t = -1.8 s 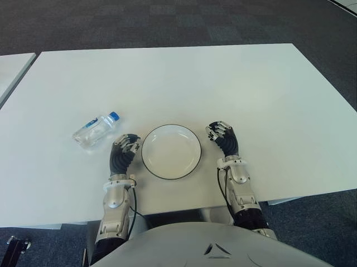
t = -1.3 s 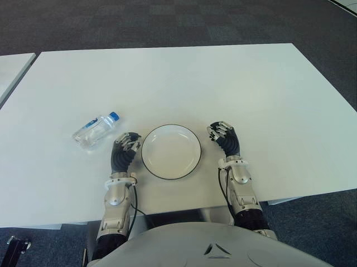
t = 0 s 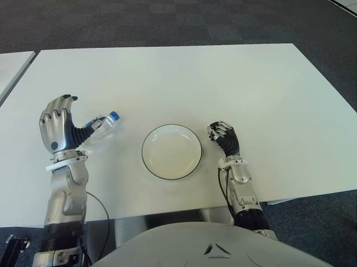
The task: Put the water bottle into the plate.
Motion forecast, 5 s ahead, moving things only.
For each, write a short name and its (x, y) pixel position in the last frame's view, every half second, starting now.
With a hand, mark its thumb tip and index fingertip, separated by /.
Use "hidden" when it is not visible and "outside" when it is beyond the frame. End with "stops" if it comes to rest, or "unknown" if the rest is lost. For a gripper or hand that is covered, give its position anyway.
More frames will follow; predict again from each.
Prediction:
clear water bottle with blue cap: (95, 130) (95, 130) (97, 129) (100, 125) (103, 122) (106, 119) (108, 119) (108, 118) (107, 118) stops
left robot hand: (104, 117)/(75, 98) (103, 116)/(71, 95) (105, 116)/(74, 94) (114, 117)/(87, 97) (122, 118)/(99, 99) (128, 120)/(108, 102) (128, 122)/(111, 105) (127, 122)/(111, 106) (126, 120)/(108, 105) (124, 118)/(105, 104) (124, 116)/(103, 104)

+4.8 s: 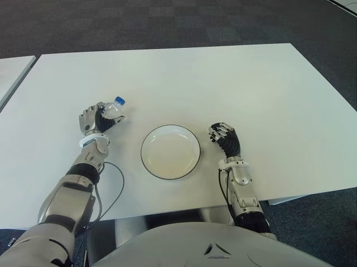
clear water bottle with blue cap: (104, 117) (109, 118) (117, 116) (129, 118) (151, 132) (173, 146) (175, 146) (177, 145) (175, 142) (173, 140) (173, 139)
left robot hand: (124, 117)/(103, 103) (129, 117)/(107, 105) (138, 117)/(115, 101) (150, 121)/(128, 101) (171, 141)/(154, 115) (191, 160)/(181, 130) (192, 159)/(184, 131) (193, 157)/(186, 132) (191, 153)/(185, 128) (188, 149)/(183, 125) (187, 148)/(184, 120)

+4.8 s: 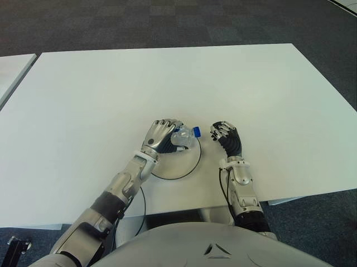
clear water bottle with blue cap: (172, 139) (173, 139) (173, 139) (173, 138) (170, 135) (168, 131) (167, 129) (165, 128) (161, 127) (162, 129) (162, 131)
white plate with dark rim: (171, 152) (171, 152) (171, 152) (171, 152) (171, 149) (170, 146) (170, 143) (170, 141) (167, 141) stops
left robot hand: (187, 148)/(182, 123) (187, 148)/(186, 116) (187, 147)/(185, 115) (187, 147)/(185, 114) (187, 140)/(179, 107) (187, 135)/(173, 102) (189, 135)/(170, 100) (184, 132)/(160, 99) (168, 123)/(137, 96) (139, 119)/(110, 108) (122, 123)/(97, 117)

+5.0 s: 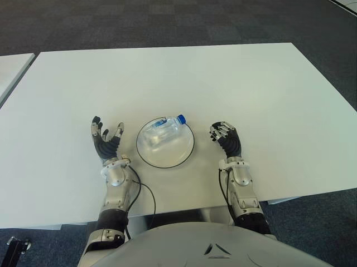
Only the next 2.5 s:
left robot hand: (122, 123)/(97, 117) (124, 129)/(107, 120) (127, 132)/(118, 123) (131, 132)/(123, 125) (134, 133)/(128, 127) (137, 133)/(133, 129)

